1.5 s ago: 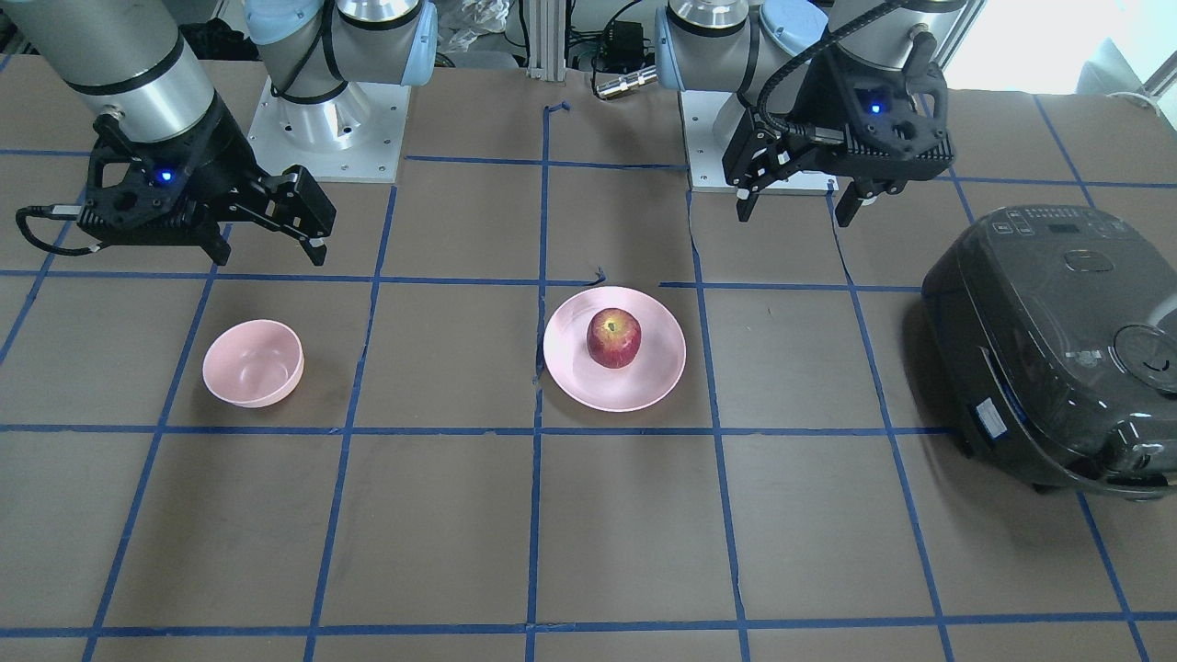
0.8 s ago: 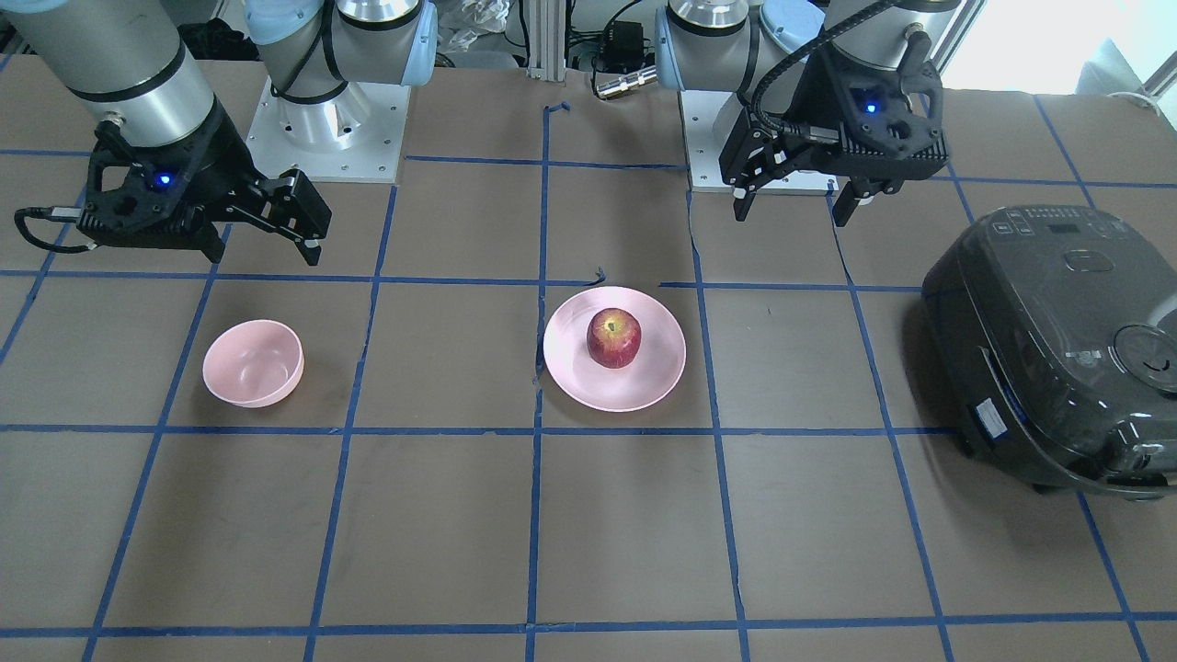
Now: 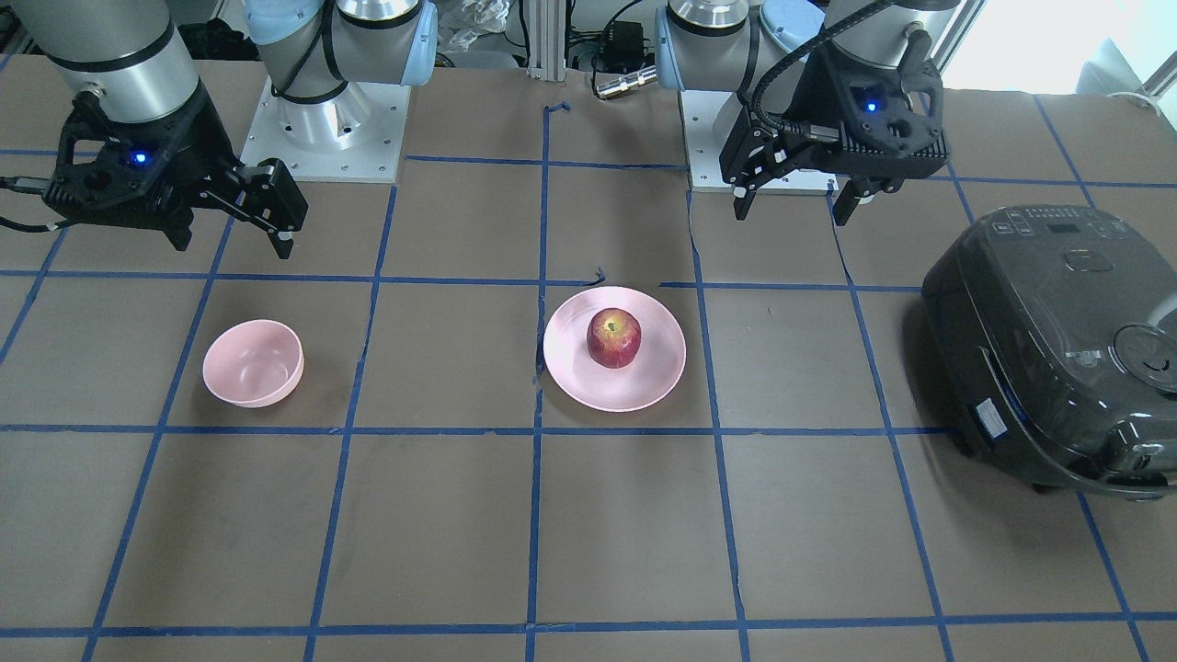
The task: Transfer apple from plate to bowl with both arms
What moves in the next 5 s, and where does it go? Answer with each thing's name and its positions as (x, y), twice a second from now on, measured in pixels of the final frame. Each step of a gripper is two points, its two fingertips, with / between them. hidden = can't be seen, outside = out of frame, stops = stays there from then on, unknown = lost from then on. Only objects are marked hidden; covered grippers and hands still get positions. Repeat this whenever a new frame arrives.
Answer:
robot's left gripper: (828, 226)/(739, 221) (828, 225)/(739, 221) (828, 225)/(739, 222) (828, 226)/(740, 222) (832, 223)/(744, 221) (815, 252)/(731, 253) (709, 277)/(635, 284) (661, 317)/(596, 322) (644, 331)/(582, 336) (640, 340)/(582, 344) (636, 344)/(585, 347)
robot's right gripper: (283, 252)/(190, 244) (283, 253)/(190, 244) (279, 253)/(186, 244) (279, 253)/(186, 244) (278, 253)/(185, 244) (278, 254)/(185, 245) (263, 264)/(171, 254) (201, 286)/(111, 277) (206, 339)/(124, 334) (233, 375)/(160, 375) (247, 375)/(180, 375)

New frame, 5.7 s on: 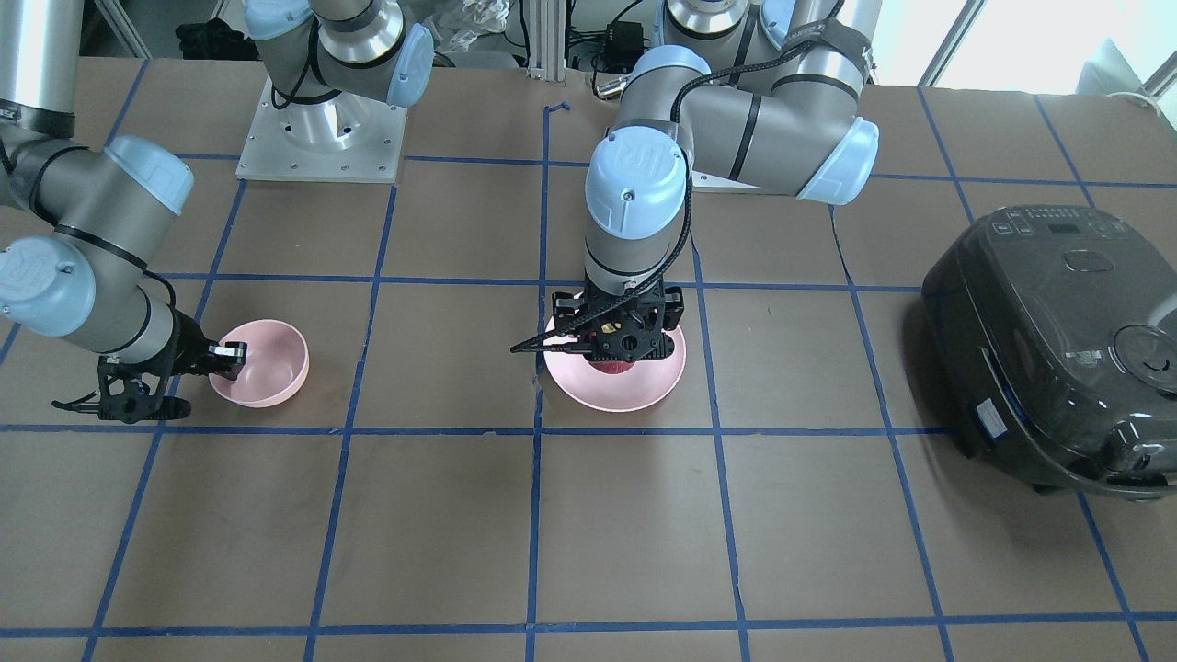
red apple: (612, 344) (612, 336) (612, 336) (612, 337) (602, 339) (578, 341) (515, 342) (446, 344) (443, 351) (437, 362) (435, 361)
small pink bowl: (259, 362) (286, 374) (343, 369) (403, 363) (439, 359) stops
robot's left gripper: (637, 344)/(581, 348) (640, 328)/(580, 333) (640, 332)/(581, 337) (639, 333)/(580, 339) (638, 336)/(578, 341) (607, 334)/(549, 349) (514, 329)/(461, 350) (466, 331)/(416, 354) (467, 339)/(418, 362) (471, 335)/(410, 361) (513, 293)/(439, 308)
robot's right gripper: (238, 370)/(217, 370) (249, 376)/(246, 376) (346, 367)/(342, 367) (403, 356)/(400, 356) (404, 360)/(386, 360) (338, 355)/(264, 349) (257, 319)/(170, 308) (241, 305)/(152, 293) (236, 301)/(146, 288) (236, 297)/(146, 285) (236, 289)/(145, 276)

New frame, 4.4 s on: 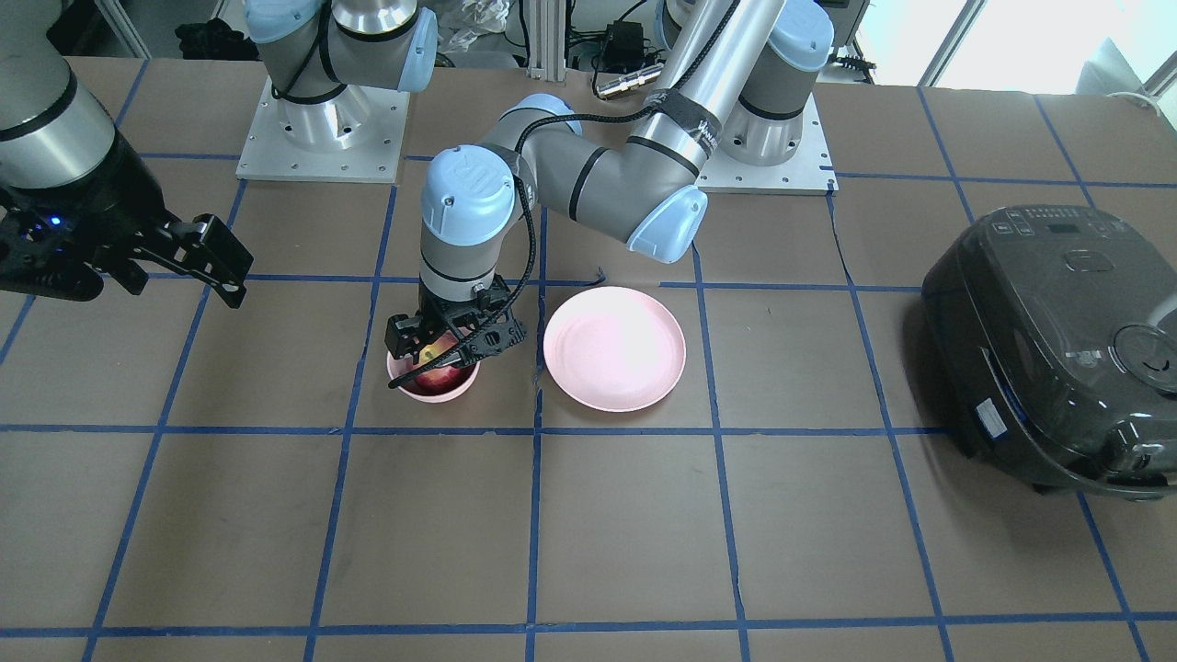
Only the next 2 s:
robot's left gripper: (472, 336)/(411, 362) (501, 307)/(429, 324) (599, 172)/(519, 184) (742, 157)/(654, 161) (823, 199)/(729, 198)
robot's right gripper: (236, 298)/(146, 285) (235, 290)/(144, 278) (248, 279)/(156, 268) (305, 265)/(211, 260) (310, 256)/(215, 253)

